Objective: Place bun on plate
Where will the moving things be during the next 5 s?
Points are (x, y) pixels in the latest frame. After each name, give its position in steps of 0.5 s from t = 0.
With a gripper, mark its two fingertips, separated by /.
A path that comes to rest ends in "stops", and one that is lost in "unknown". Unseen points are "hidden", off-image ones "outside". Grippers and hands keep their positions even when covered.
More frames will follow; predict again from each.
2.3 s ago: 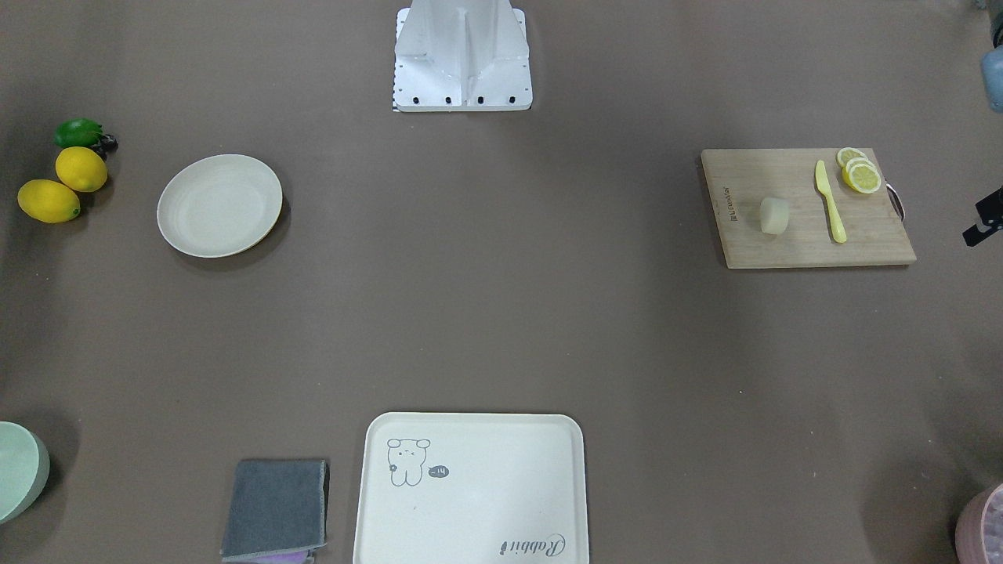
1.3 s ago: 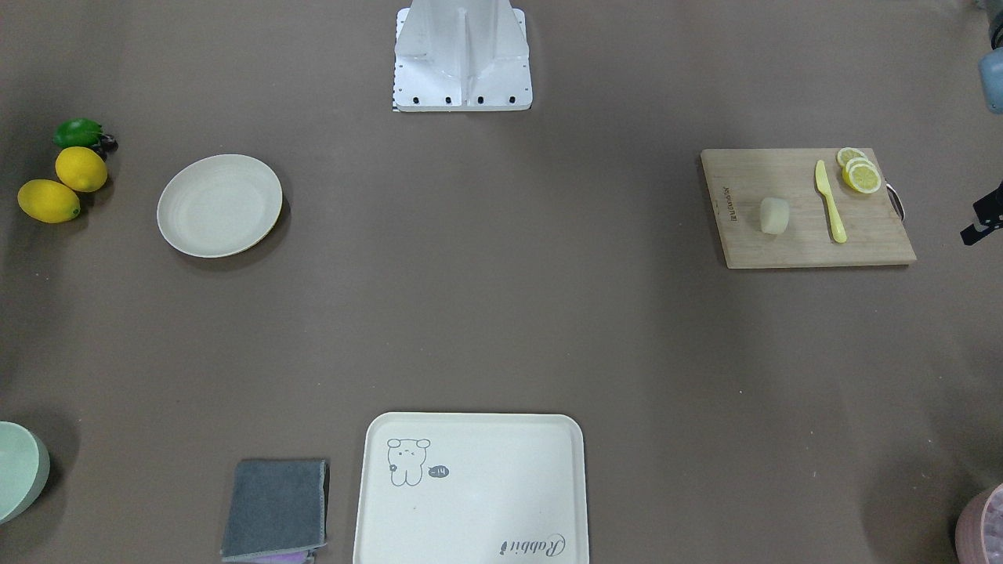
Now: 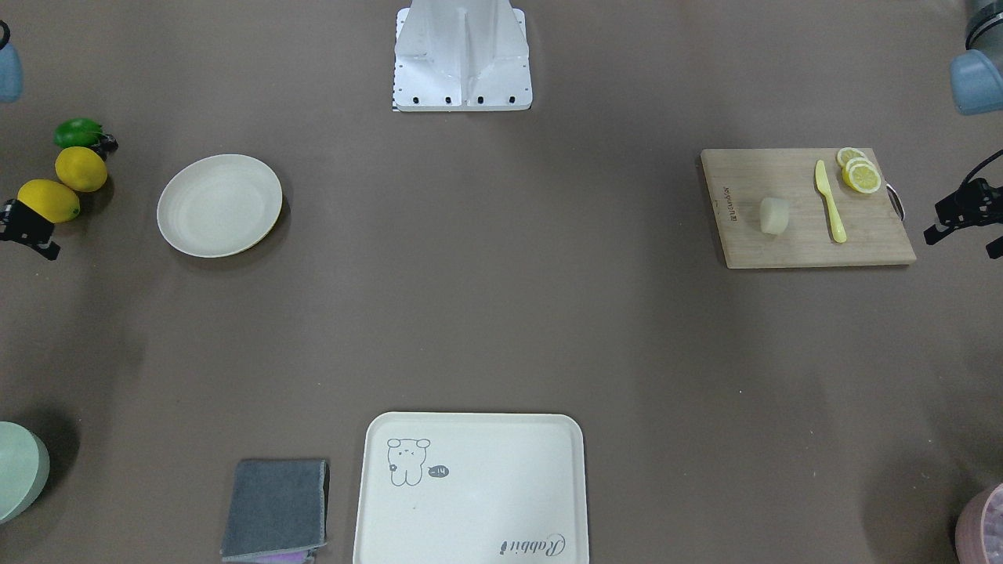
round cream plate: (219, 205) (219, 205) (219, 205) (226, 206) (270, 213) (313, 220) (362, 228) (412, 236) (462, 244) stops
robot's left gripper: (989, 253)/(931, 240) (982, 254)/(924, 241) (982, 255)/(924, 242) (978, 254)/(920, 241) (955, 256)/(898, 242) (901, 247)/(847, 239) (850, 220)/(800, 214) (821, 212)/(774, 206) (809, 213)/(765, 206) (801, 218)/(763, 210) (788, 218)/(762, 212)
robot's right gripper: (51, 256)/outside (149, 231)/(99, 237) (184, 217)/(140, 224) (186, 217)/(154, 223) (184, 221)/(177, 222) (254, 224)/(251, 224) (364, 223)/(362, 224) (410, 238)/(407, 238) (411, 241)/(409, 241) (412, 240)/(410, 240) (423, 237)/(396, 240)

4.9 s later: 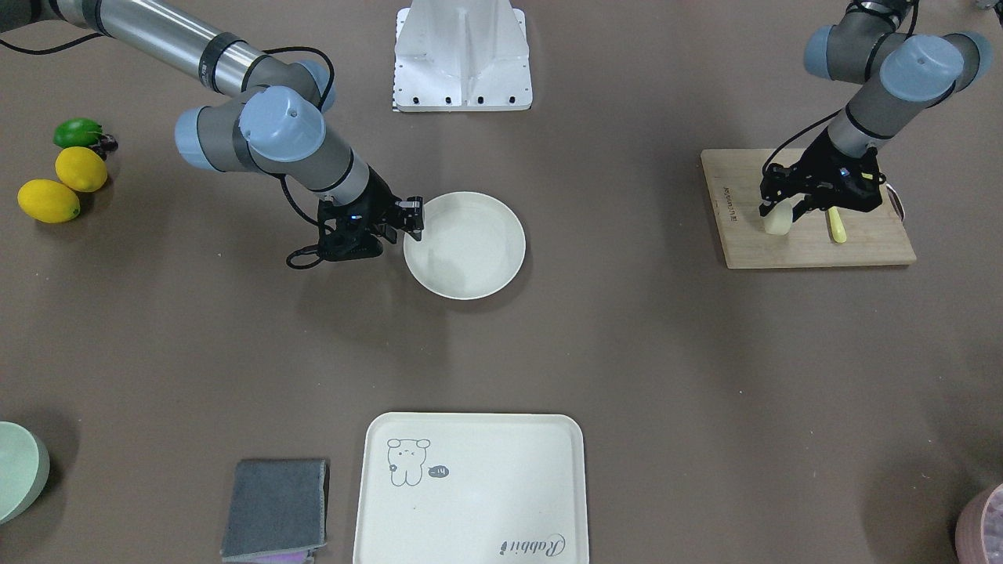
pale bun: (779, 216) (744, 222) (709, 228) (648, 233) (549, 235) (465, 238) (462, 246) stops
robot's left gripper: (791, 218)/(763, 213) (777, 216)/(757, 211) (723, 229)/(704, 222) (609, 233)/(588, 227) (506, 227)/(484, 222) (477, 239)/(451, 235) (485, 237)/(446, 231) (600, 244)/(540, 235) (849, 247)/(784, 234) outside/(946, 214) outside/(957, 204)
robot's right gripper: (420, 238)/(401, 240) (420, 235)/(371, 241) (345, 251)/(296, 255) (227, 281)/(176, 287) (134, 305)/(80, 314) (89, 311)/(33, 323) (68, 312)/(12, 323) (0, 322)/outside outside outside outside

